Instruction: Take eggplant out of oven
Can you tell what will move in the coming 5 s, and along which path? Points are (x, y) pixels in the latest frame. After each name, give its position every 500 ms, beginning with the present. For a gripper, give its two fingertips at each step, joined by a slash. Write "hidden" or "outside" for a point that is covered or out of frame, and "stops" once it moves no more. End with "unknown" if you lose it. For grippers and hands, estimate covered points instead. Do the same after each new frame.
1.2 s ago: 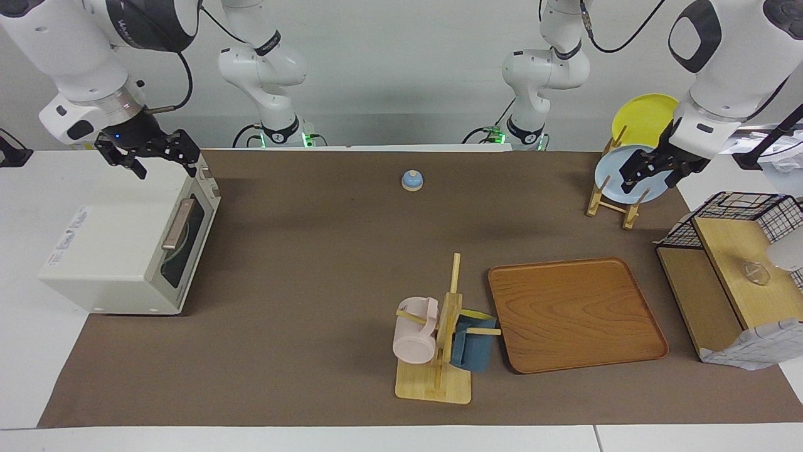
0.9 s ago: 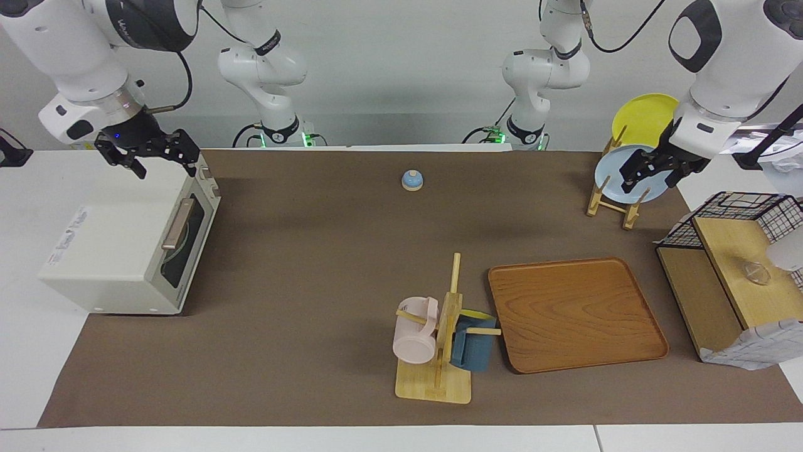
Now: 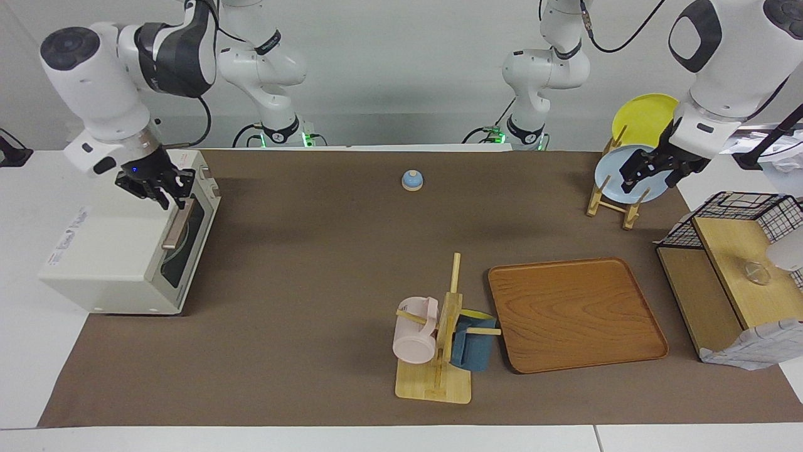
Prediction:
oven door with glass window: (186, 239) (186, 239) (208, 244) (227, 260) stops
pale green plate: hidden hidden (168, 246) (175, 247) (183, 249) (186, 249) (254, 245) (351, 242) (408, 249) (415, 250) (415, 250)
dark eggplant: hidden hidden hidden (179, 243) (178, 247) (178, 247) (246, 244) (346, 242) (402, 249) (409, 251) (409, 251)
robot's left gripper: (629, 189)/(671, 183) (629, 189)/(671, 183) (629, 189)/(671, 183) (629, 189)/(671, 183) (629, 189)/(671, 183) (629, 189)/(671, 183) (629, 189)/(671, 183) (629, 189)/(671, 183) (626, 214)/(664, 207) (484, 266)/(515, 259) (406, 279)/(432, 273)
robot's right gripper: (169, 211)/(181, 210) (175, 228)/(175, 228) (234, 251)/(234, 251) (263, 281)/(264, 280) (232, 253)/(253, 254) (212, 250)/(232, 252) (233, 244)/(235, 244) (388, 244)/(388, 245) (445, 252)/(455, 255) (341, 250)/(360, 255) (283, 265)/(284, 265)

